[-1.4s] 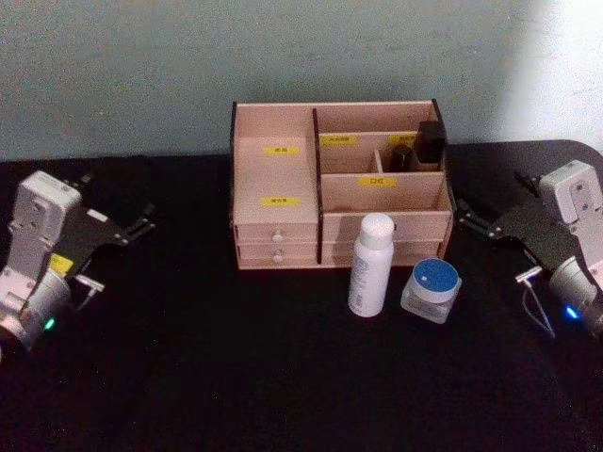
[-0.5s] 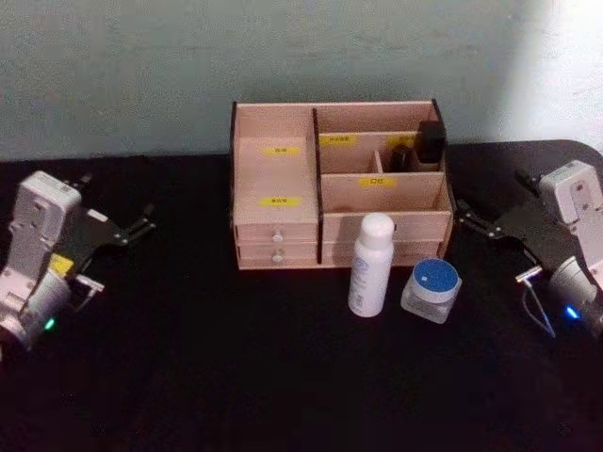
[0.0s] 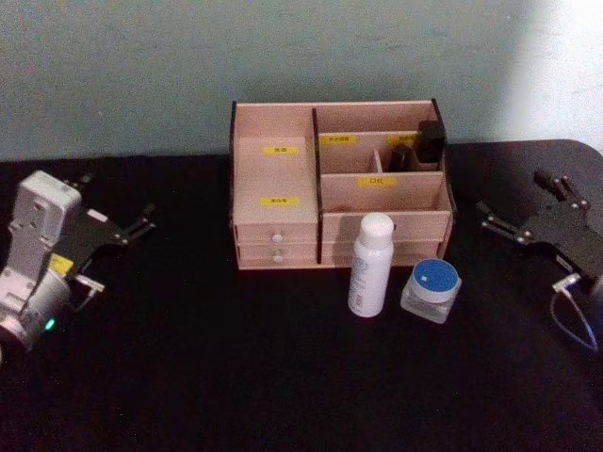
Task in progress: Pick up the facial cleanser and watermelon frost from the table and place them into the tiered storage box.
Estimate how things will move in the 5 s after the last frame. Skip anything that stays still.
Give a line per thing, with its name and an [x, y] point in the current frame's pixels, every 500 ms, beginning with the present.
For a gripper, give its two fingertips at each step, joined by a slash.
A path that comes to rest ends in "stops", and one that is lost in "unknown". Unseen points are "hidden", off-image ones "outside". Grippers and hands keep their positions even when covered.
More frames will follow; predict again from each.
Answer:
white facial cleanser bottle: [371, 266] [371, 266] [371, 266] [371, 266] [371, 266] [371, 266] [372, 263] [372, 260] [373, 256] [373, 204] [374, 151]
robot's right gripper: [484, 203]/[539, 172] [437, 254]/[481, 214] [385, 293]/[419, 250] [369, 289]/[402, 248] [356, 286]/[387, 244] [356, 285]/[387, 244] [361, 276]/[381, 250] [362, 275]/[380, 251] [368, 263]/[386, 238] [376, 186]/[398, 163] [369, 137]/[394, 118]

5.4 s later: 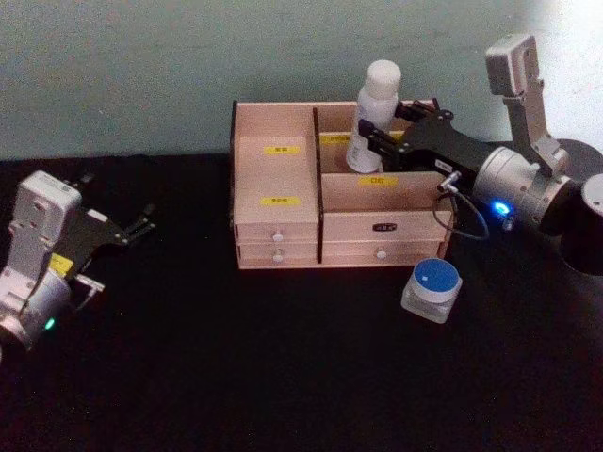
white facial cleanser bottle: [373, 117] [374, 113] [369, 112] [363, 120] [358, 128] [356, 135] [357, 140] [357, 141] [359, 147] stops
robot's right gripper: [365, 122]/[390, 104] [366, 118]/[390, 101] [361, 118]/[385, 101] [354, 118]/[378, 101] [347, 127]/[371, 112] [348, 137]/[371, 121] [349, 141]/[372, 126] [349, 142]/[372, 127] [343, 147]/[379, 123] [356, 134]/[398, 106] [395, 175]/[437, 143]

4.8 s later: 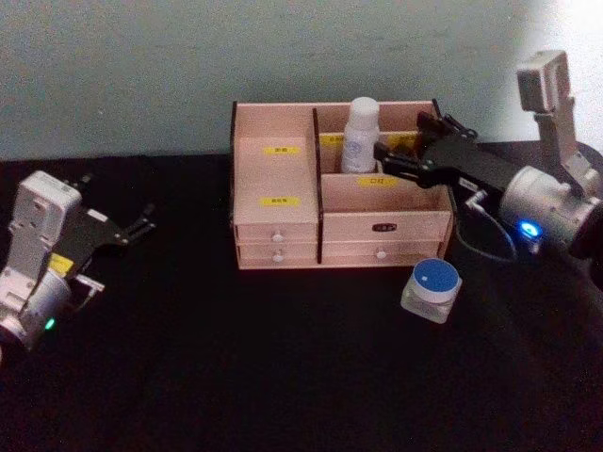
clear jar with blue lid: [432, 291] [432, 291] [432, 291] [432, 291] [432, 291] [432, 291] [432, 291] [432, 291] [432, 290] [428, 289] [406, 278]
robot's right gripper: [380, 148]/[423, 118] [421, 222]/[463, 190] [434, 268]/[476, 238] [427, 283]/[467, 252] [420, 291]/[458, 259] [417, 293]/[455, 261] [418, 294]/[456, 263] [418, 294]/[456, 263] [422, 289]/[450, 266] [422, 289]/[449, 267] [401, 282]/[426, 256]

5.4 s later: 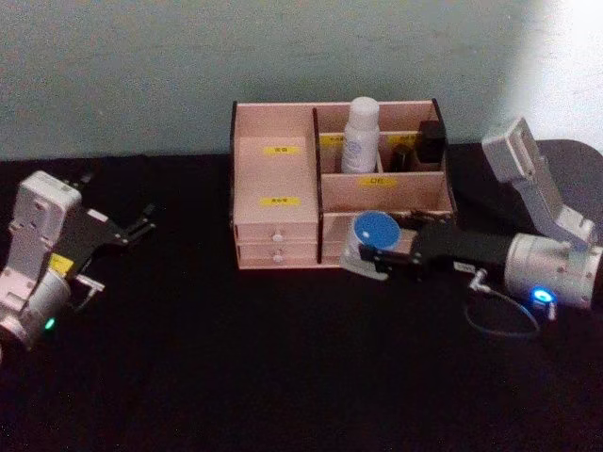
clear jar with blue lid: [370, 245] [325, 195] [295, 180] [280, 176] [276, 175] [275, 174] [274, 178] stops
robot's right gripper: [365, 248]/[388, 219] [317, 198]/[341, 169] [286, 180]/[310, 153] [271, 177]/[295, 151] [267, 175]/[291, 151] [267, 173]/[291, 149] [265, 176]/[294, 147] [263, 178]/[297, 146] [295, 175]/[329, 138] [398, 195]/[439, 160] [516, 159]/[576, 139]

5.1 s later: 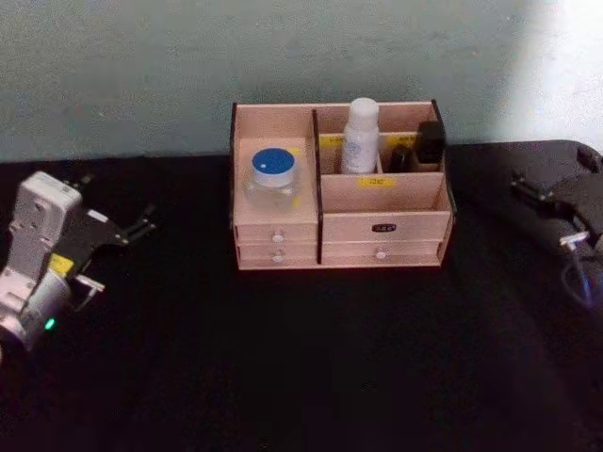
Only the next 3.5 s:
robot's right gripper: [519, 171]/[580, 152] [503, 217]/[562, 200] stops

